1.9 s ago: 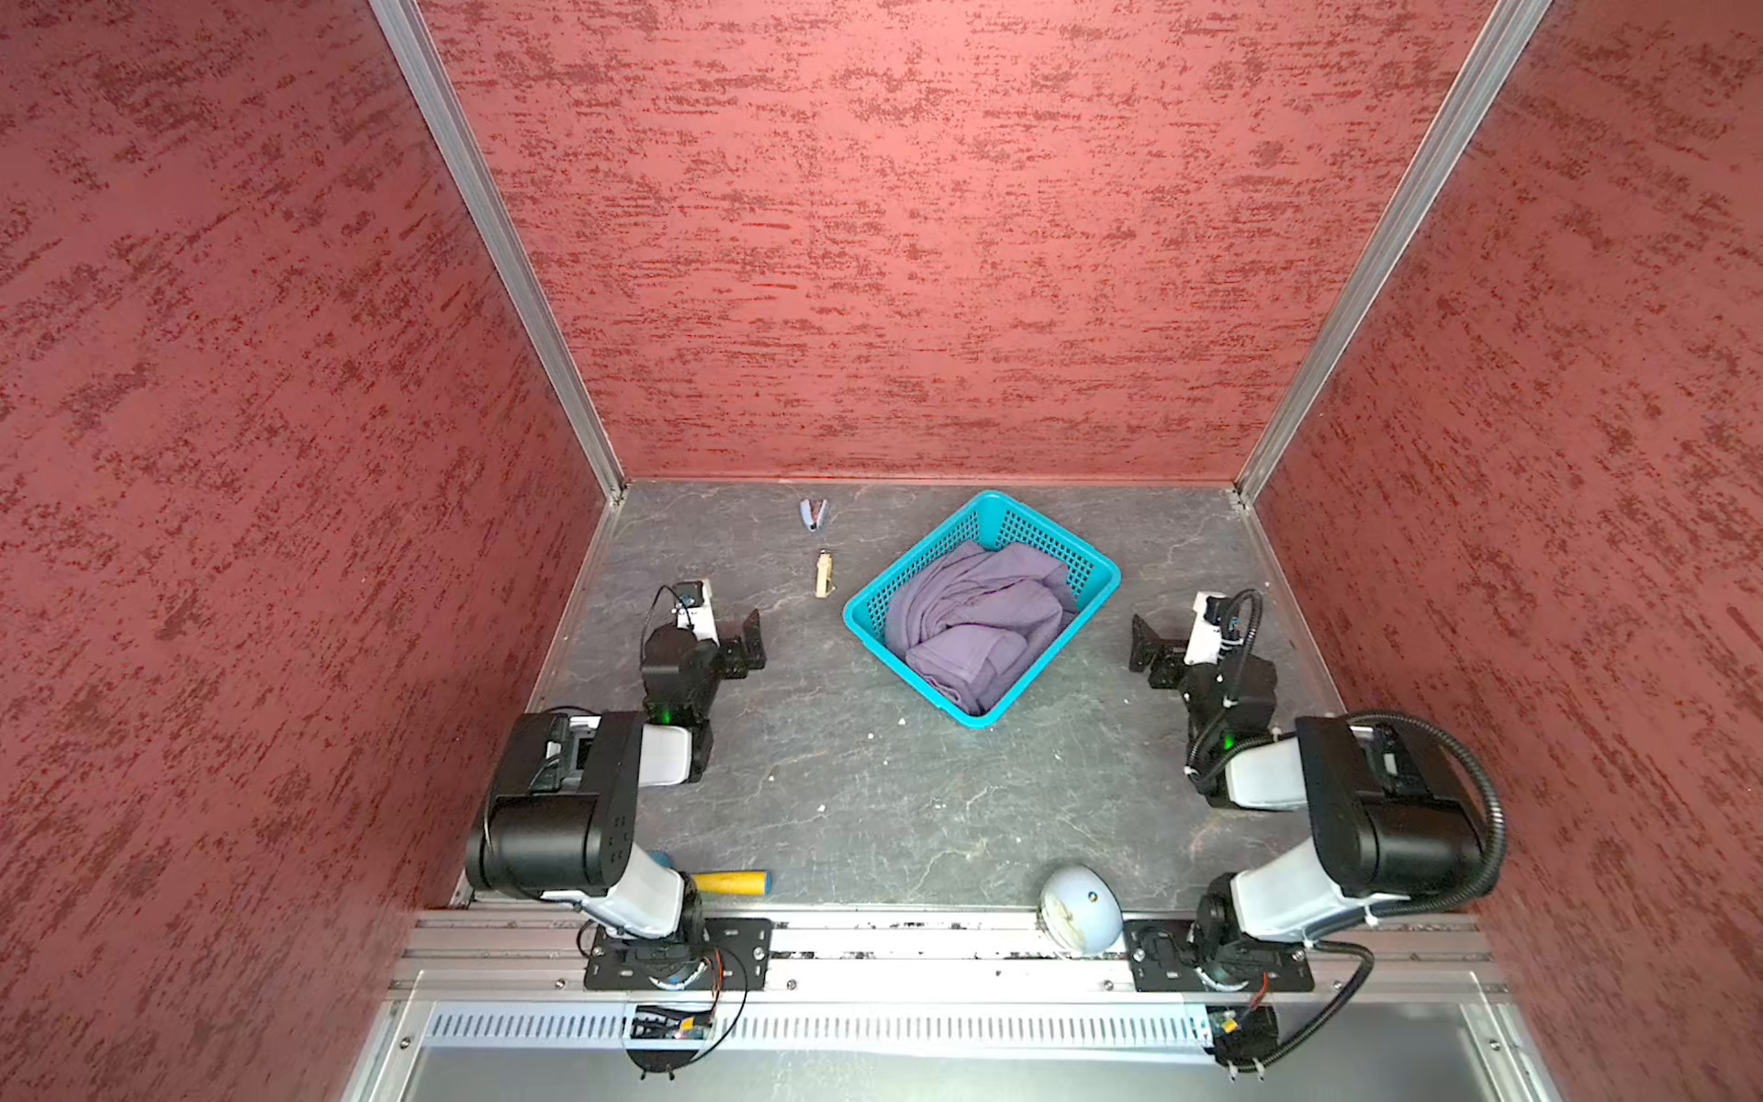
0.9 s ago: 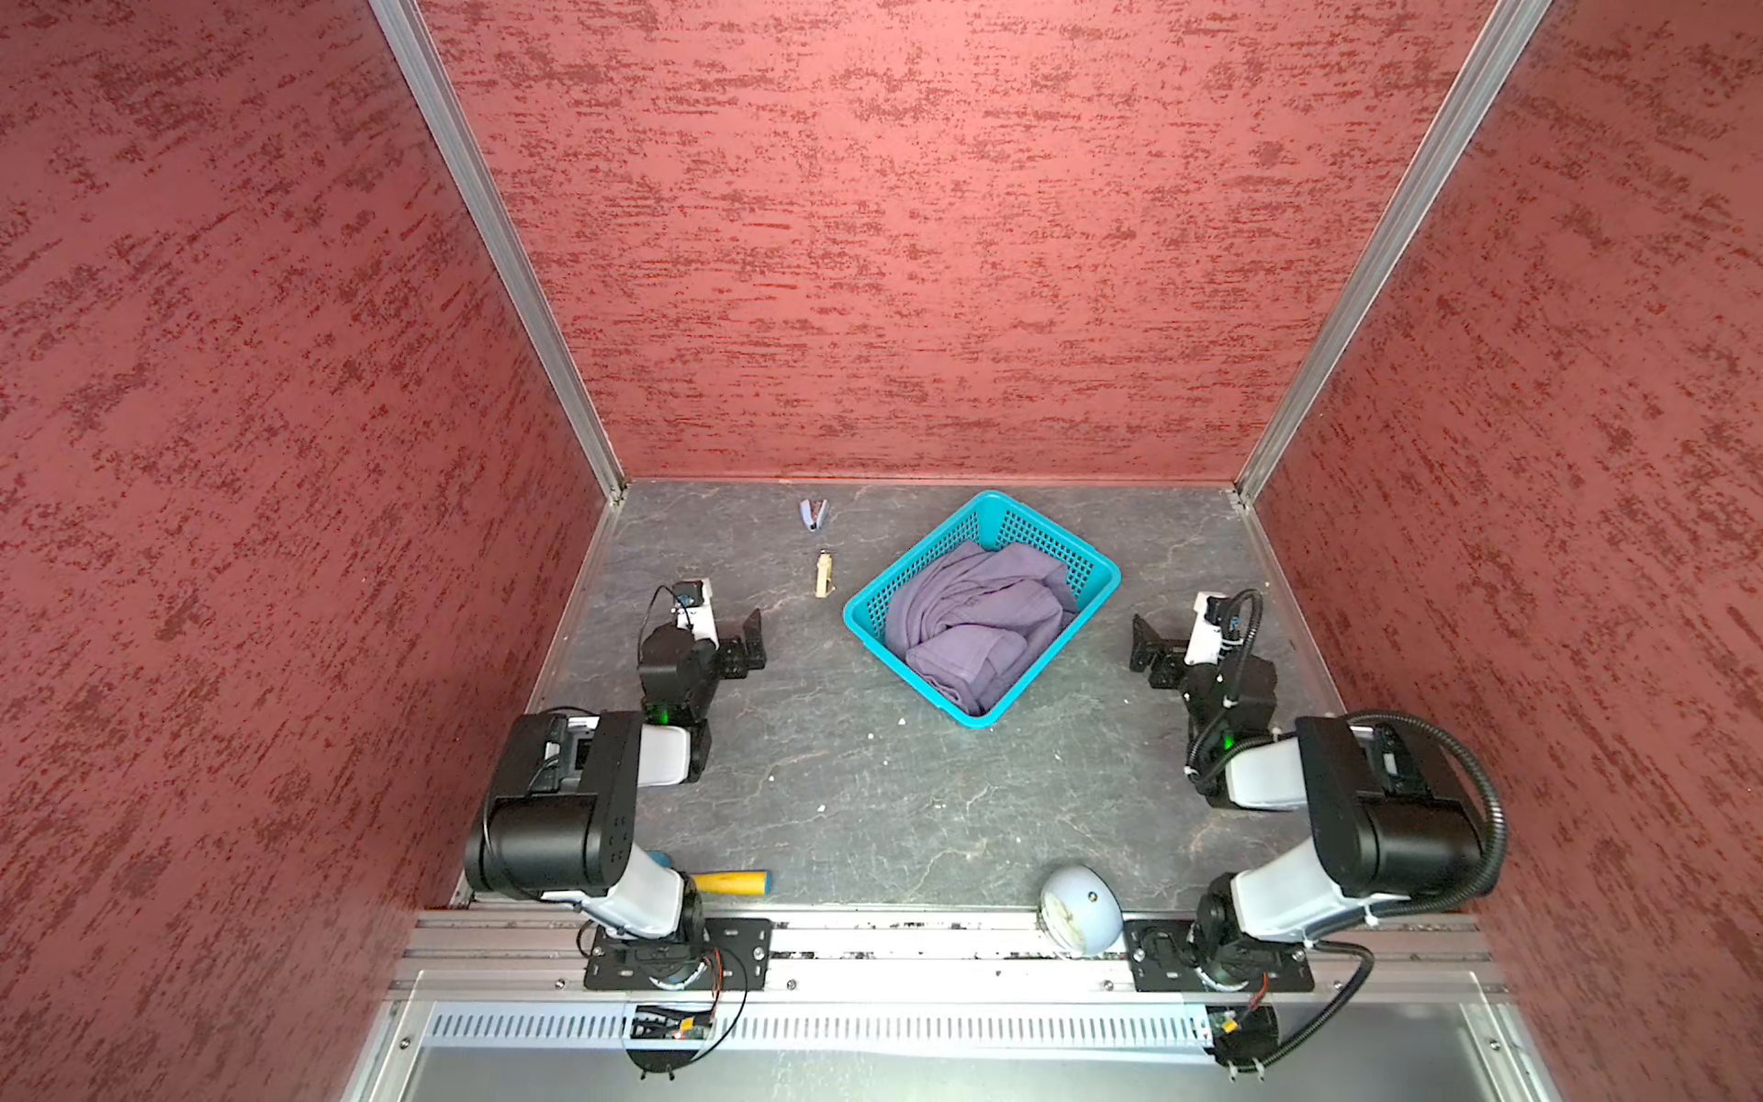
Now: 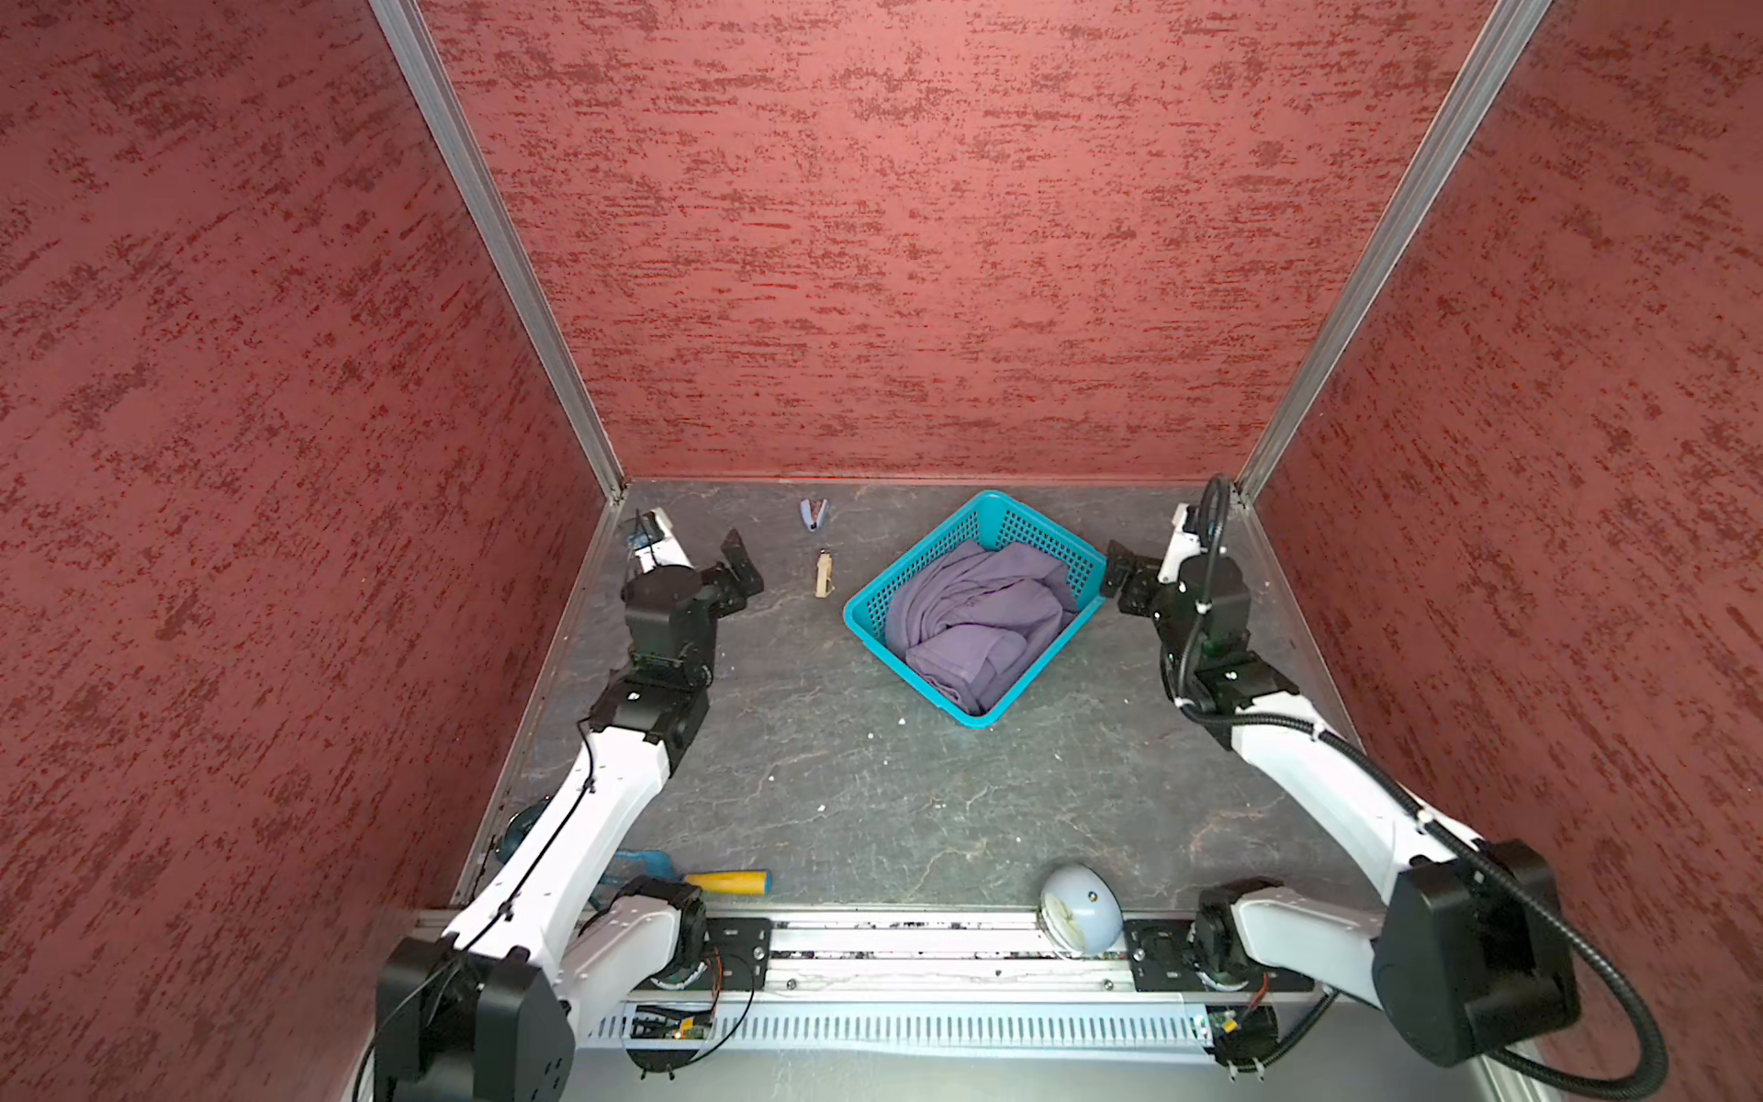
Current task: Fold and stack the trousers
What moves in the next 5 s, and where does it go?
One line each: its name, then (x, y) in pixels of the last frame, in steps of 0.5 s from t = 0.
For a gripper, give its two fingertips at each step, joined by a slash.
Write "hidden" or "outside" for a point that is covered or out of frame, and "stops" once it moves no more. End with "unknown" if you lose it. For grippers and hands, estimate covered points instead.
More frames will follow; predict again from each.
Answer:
purple trousers: (978, 620) (978, 620) (978, 620) (1054, 547) (955, 501) (905, 653) (928, 689) (942, 711) stops
teal plastic basket: (981, 609) (981, 609) (986, 609) (1094, 606) (1141, 608) (1154, 603) (1154, 603) (1154, 603) (1173, 588) (1206, 560) (1190, 507)
robot's left gripper: (665, 562)/(733, 535) (753, 595)/(804, 566) (859, 665)/(900, 647) (968, 573)/(1006, 560) (921, 502)/(962, 480) (739, 543)/(781, 510) (792, 585)/(836, 559) (854, 632)/(896, 612) stops
robot's right gripper: (1114, 545)/(1182, 557) (949, 603)/(1007, 594) (982, 614)/(986, 615) (1089, 503)/(1097, 506) (982, 456)/(992, 454) (926, 603)/(934, 600) (944, 641)/(998, 622) (1037, 672)/(1091, 664) (1047, 610)/(1058, 609) (1083, 565)/(1092, 564) (1073, 517)/(1081, 516)

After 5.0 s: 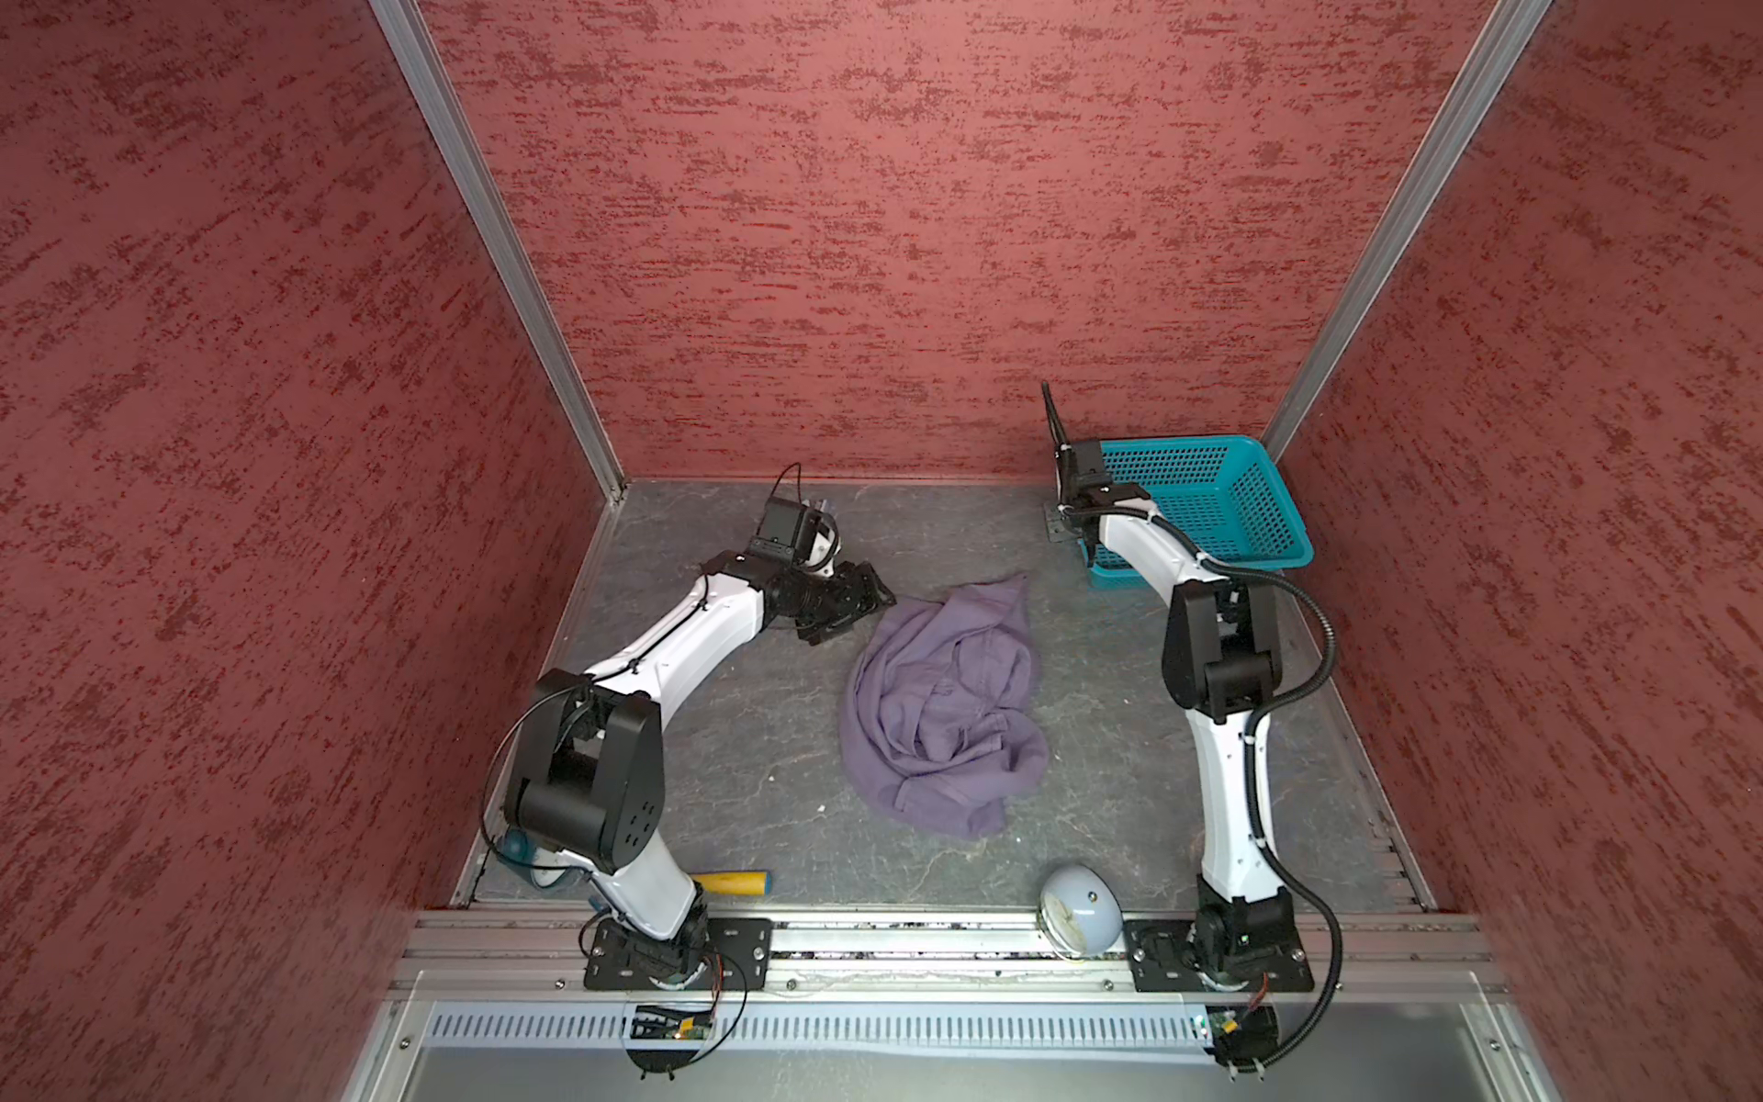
purple trousers: (942, 711) (942, 711) (942, 711) (944, 704) (971, 699) (945, 698) (917, 708) (895, 719) (895, 719) (895, 719) (886, 704)
robot's left gripper: (855, 623)/(894, 601) (855, 629)/(896, 607) (905, 694)/(960, 702) (937, 729)/(976, 746) (1018, 553)/(1026, 556) (810, 573)/(834, 563) (741, 650)/(776, 617) (793, 692)/(845, 674) (779, 713)/(835, 704) (799, 692)/(800, 692) (779, 598)/(780, 598)
robot's right gripper: (1073, 517)/(1081, 516) (1051, 502)/(1088, 497) (1069, 515)/(1116, 515) (1122, 608)/(1148, 612) (1095, 594)/(1106, 595) (1087, 568)/(1113, 569) (1020, 573)/(1040, 570) (935, 624)/(968, 616) (924, 625)/(960, 617) (932, 623)/(969, 616) (944, 637)/(986, 629)

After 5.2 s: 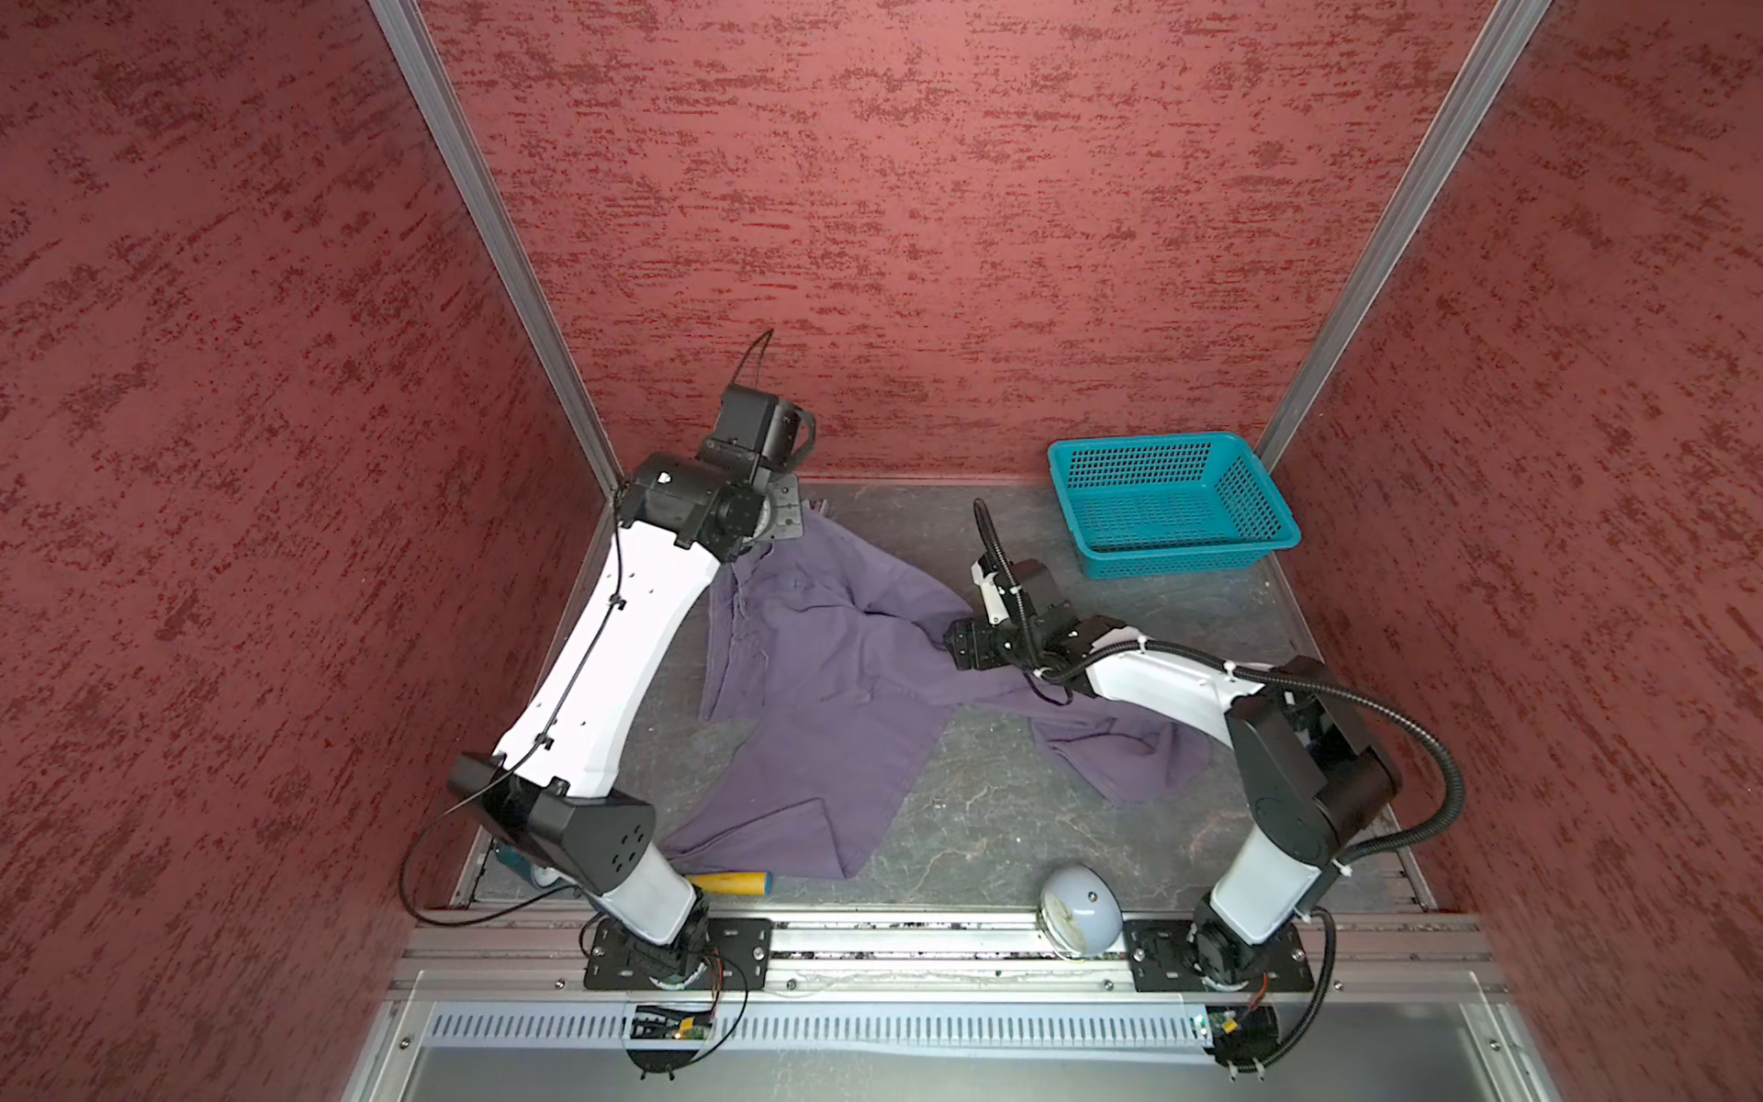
purple trousers: (879, 692) (871, 683) (881, 651) (939, 581) (891, 593) (807, 662) (796, 665) (818, 661) (888, 642) (900, 655) (867, 664)
robot's left gripper: (758, 510)/(760, 510) (743, 471)/(744, 471) (749, 455)/(751, 455) (756, 448)/(758, 447) (678, 483)/(680, 482) (626, 521)/(628, 520) (629, 519)/(630, 518) (629, 524)/(630, 523) (646, 526)/(648, 525) (675, 552)/(677, 551) (666, 542)/(668, 541)
robot's right gripper: (949, 637)/(996, 629) (941, 622)/(981, 613) (945, 639)/(956, 637) (1095, 486)/(1097, 486) (1086, 537)/(1088, 537) (1009, 596)/(1036, 592) (926, 693)/(967, 668) (1020, 648)/(1021, 647) (1274, 558)/(1274, 558) (1162, 608)/(1171, 610) (1131, 612)/(1153, 619)

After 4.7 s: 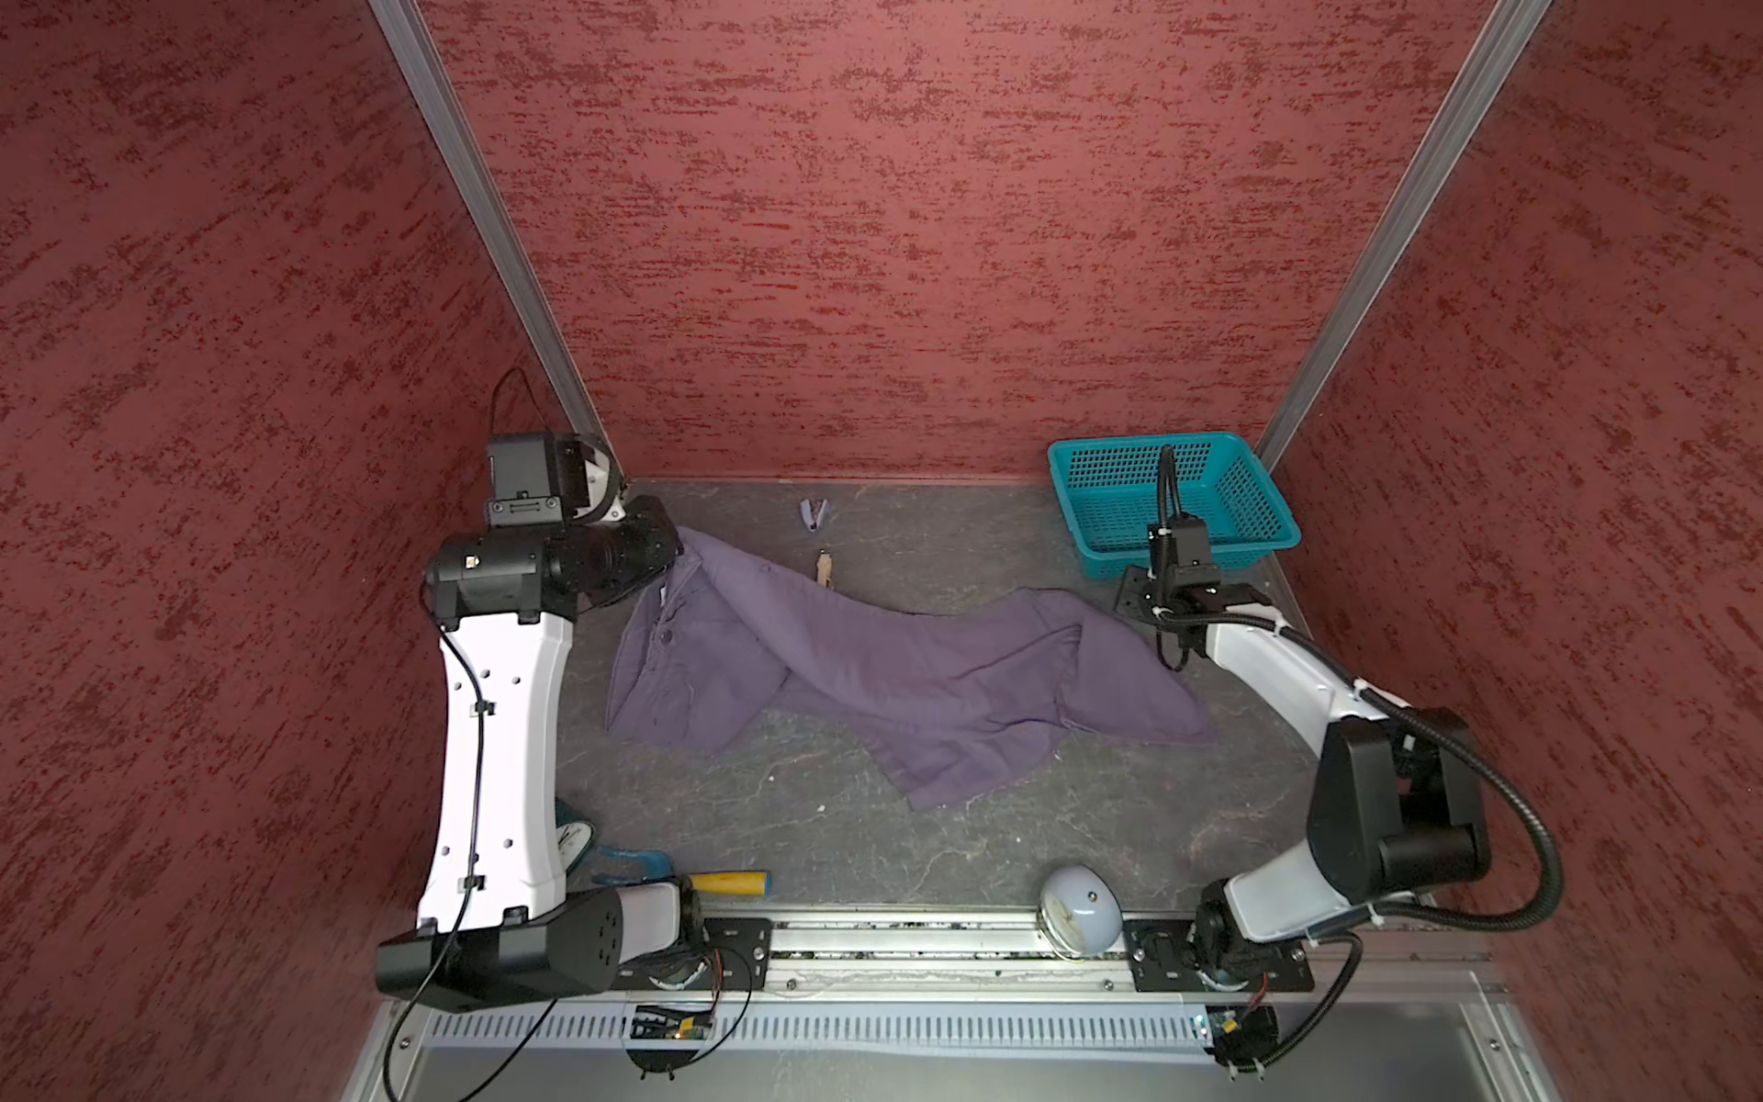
purple trousers: (884, 664) (852, 664) (846, 664) (870, 660) (905, 658) (914, 658) (926, 667) (928, 669) (928, 669) (930, 668) (940, 658)
robot's left gripper: (674, 544)/(676, 543) (667, 539)/(669, 539) (665, 546)/(666, 545) (650, 546)/(652, 545) (624, 559)/(625, 558) (631, 548)/(633, 548) (609, 567)/(649, 535) (611, 648)/(644, 622) (634, 768)/(685, 716) (654, 762)/(683, 722) (666, 733)/(667, 732)
robot's right gripper: (1127, 589)/(1160, 599) (1074, 697)/(1104, 701) (1054, 719)/(1081, 724) (1145, 654)/(1146, 654) (1303, 623)/(1304, 624) (1267, 624)/(1267, 625) (1240, 594)/(1266, 618) (1090, 636)/(1124, 642) (987, 753)/(1031, 742) (999, 727)/(999, 727) (1038, 589)/(1038, 589)

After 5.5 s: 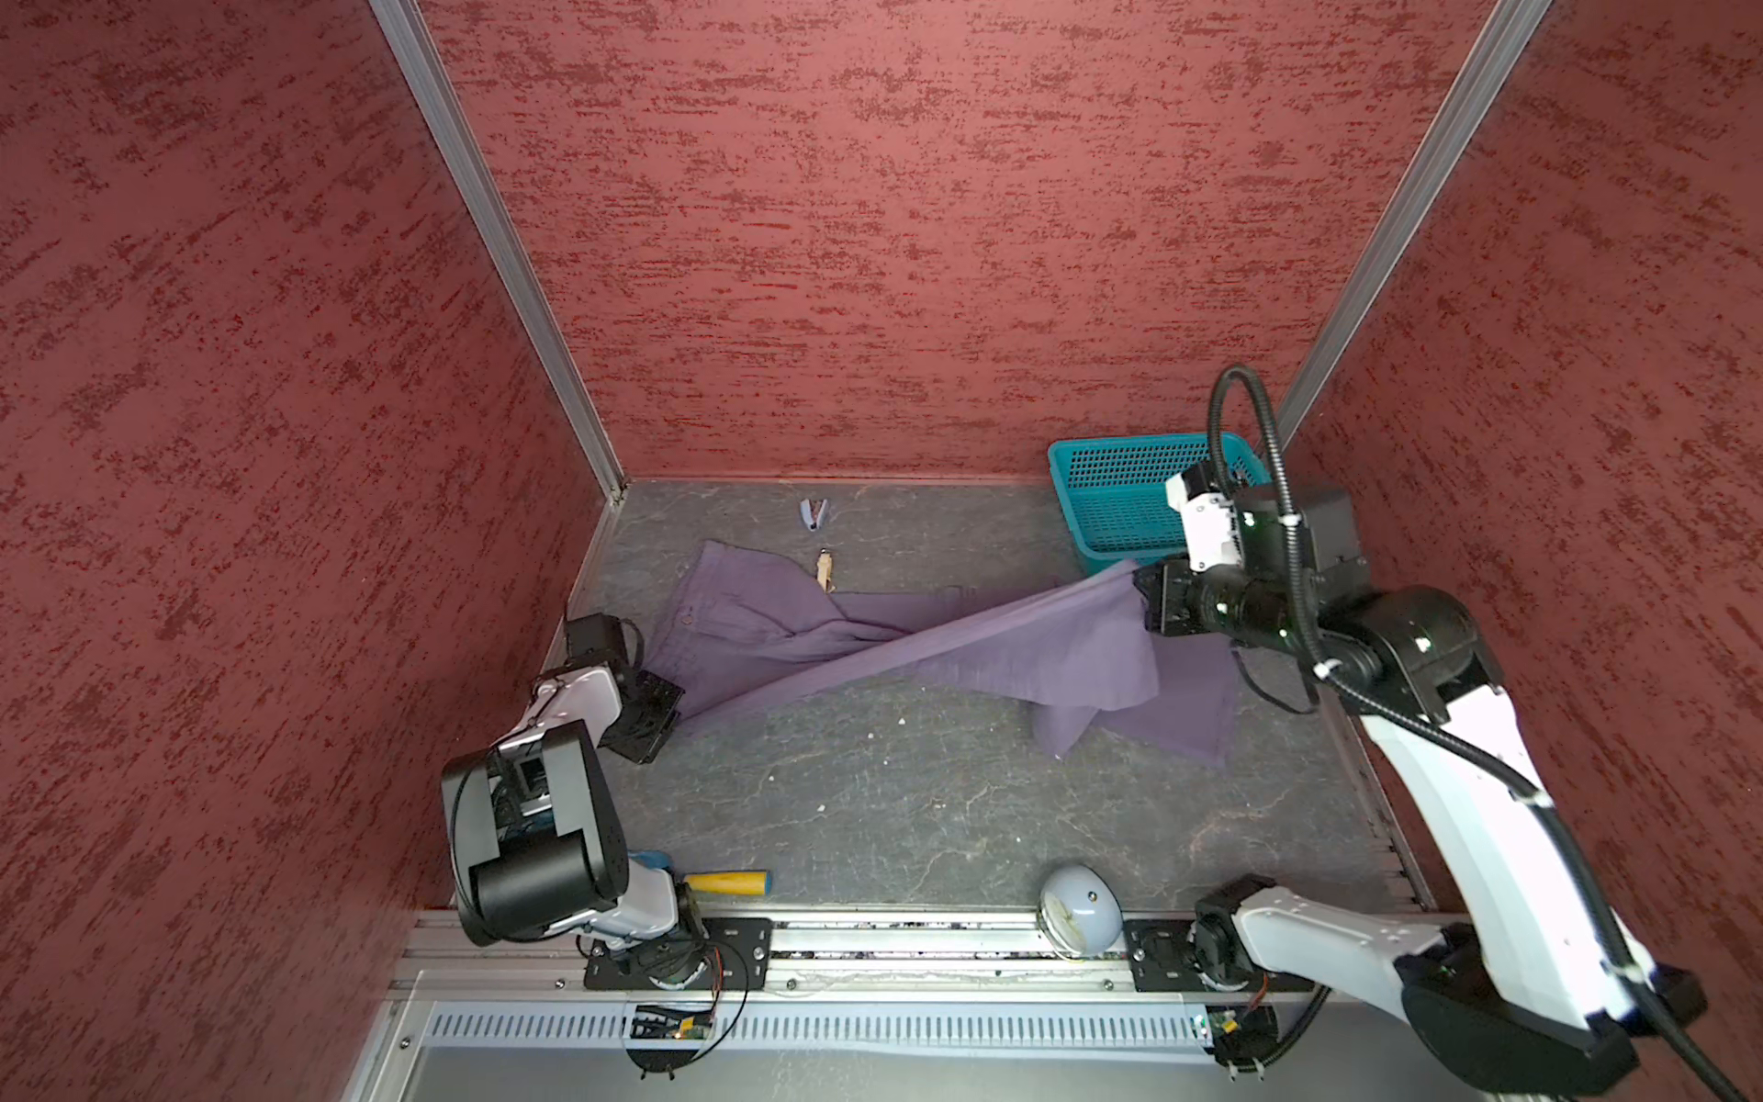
purple trousers: (950, 647) (928, 683) (928, 686) (929, 686) (937, 679) (946, 673) (952, 665) (958, 648) (967, 661) (979, 703) (981, 708)
robot's left gripper: (671, 728)/(672, 727) (660, 731)/(660, 730) (676, 688)/(695, 666) (683, 713)/(706, 687) (669, 708)/(676, 696) (669, 709)/(675, 698) (668, 720)/(676, 707) (669, 720)/(675, 709) (677, 727)/(677, 726) (667, 733)/(668, 732) (643, 689)/(656, 666)
robot's right gripper: (1141, 576)/(1141, 576) (1175, 682)/(1221, 695) (1112, 699)/(1154, 706) (1091, 721)/(1129, 730) (1144, 659)/(1145, 660) (1237, 621)/(1279, 650) (1206, 708)/(1240, 740) (1197, 718)/(1197, 719) (1318, 637)/(1318, 638) (1339, 713)/(1370, 769) (1256, 690)/(1257, 691)

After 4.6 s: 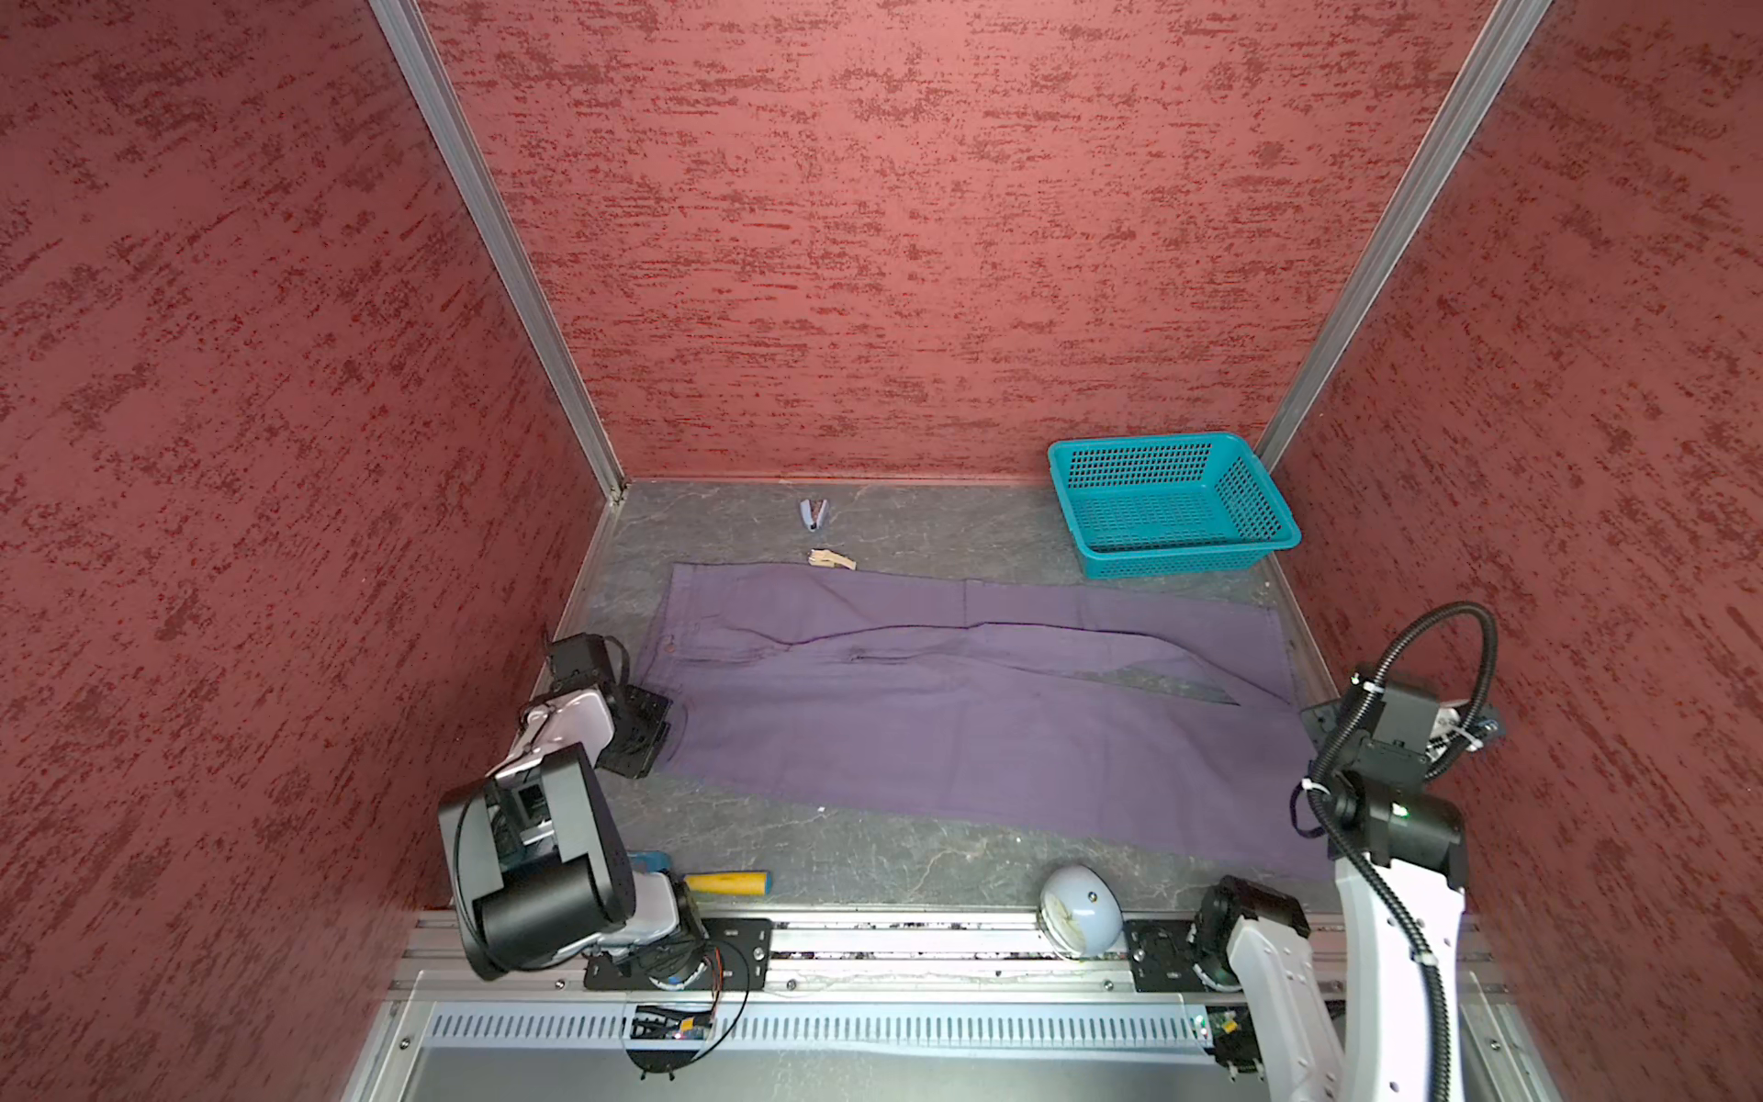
robot's left gripper: (664, 738)/(664, 737) (657, 675)/(672, 653) (713, 650)/(729, 630) (668, 685)/(678, 664) (669, 691)/(679, 670) (666, 693)/(677, 672) (657, 700)/(666, 678) (654, 699)/(673, 667) (756, 691)/(781, 674) (843, 720)/(869, 712) (851, 750)/(877, 742)
robot's right gripper: (1347, 707)/(1370, 749) (1251, 684)/(1253, 686) (1206, 669)/(1230, 697) (1184, 660)/(1214, 701) (1163, 639)/(1179, 677) (1198, 626)/(1198, 626) (1209, 665)/(1238, 702) (1218, 654)/(1218, 654) (1168, 648)/(1168, 648) (1011, 628)/(1011, 628) (1002, 630)/(1002, 630)

